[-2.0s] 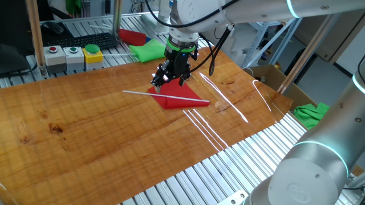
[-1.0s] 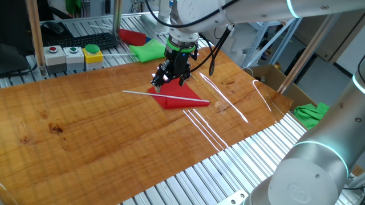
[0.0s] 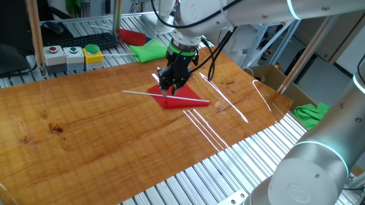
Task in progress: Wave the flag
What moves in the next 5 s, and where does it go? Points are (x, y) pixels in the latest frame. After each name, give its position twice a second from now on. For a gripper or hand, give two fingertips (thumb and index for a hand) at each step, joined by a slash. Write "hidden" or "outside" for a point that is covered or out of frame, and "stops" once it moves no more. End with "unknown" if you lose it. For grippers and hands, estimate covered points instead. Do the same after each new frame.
gripper: (162, 96)/(174, 94) (166, 97)/(167, 96) (164, 100)/(164, 100) (159, 104)/(159, 104) (152, 105)/(153, 106) (147, 104)/(151, 106) (146, 99)/(149, 102) (146, 99)/(149, 102) (146, 99)/(150, 101) (144, 98)/(151, 102) (141, 97)/(148, 103)

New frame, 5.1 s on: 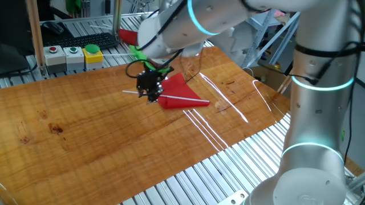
red flag on white stick: (175, 94) (175, 94) (175, 94) (175, 94) (175, 94) (175, 94) (174, 90) (172, 82) (172, 82) (172, 77) (168, 71)
gripper: (140, 97)/(146, 103) (135, 94)/(140, 100) (134, 88)/(138, 95) (133, 86)/(136, 93) (133, 87)/(136, 94) (133, 87)/(136, 94) (134, 89)/(135, 92) (135, 90)/(135, 90) (135, 88)/(135, 89) (137, 84)/(138, 84) (142, 81)/(143, 81)

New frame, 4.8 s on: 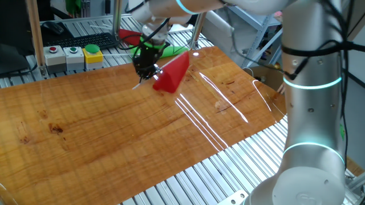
red flag on white stick: (171, 73) (164, 68) (158, 63) (151, 59) (145, 57) (137, 54) (134, 51) (132, 48) (131, 48) (133, 50) (137, 54)
gripper: (140, 82)/(141, 82) (146, 80)/(146, 80) (149, 78)/(150, 78) (152, 77)/(152, 77) (155, 78)/(156, 78) (158, 77)/(158, 77) (163, 71)/(164, 71) (162, 63)/(163, 63) stops

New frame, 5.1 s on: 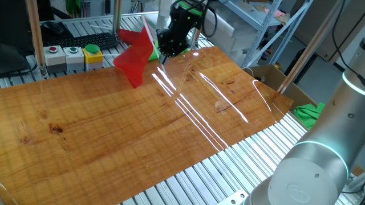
red flag on white stick: (137, 55) (141, 59) (141, 57) (134, 53) (124, 49) (128, 49) (132, 50) (129, 54) (127, 51) (131, 53) (136, 55)
gripper: (160, 64)/(160, 64) (159, 64)/(159, 64) (158, 64)/(159, 65) (150, 69)/(150, 69) (148, 69)/(148, 69) (160, 62)/(161, 62) (159, 62)/(159, 62) (142, 70)/(143, 69) (140, 71)/(141, 71) (153, 64)/(153, 64) (159, 62)/(159, 62)

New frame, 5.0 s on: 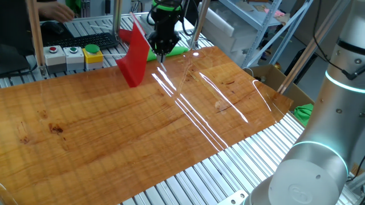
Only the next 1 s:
human hand: (68, 13)/(75, 17) (84, 27)/(93, 30) (92, 29)/(102, 33)

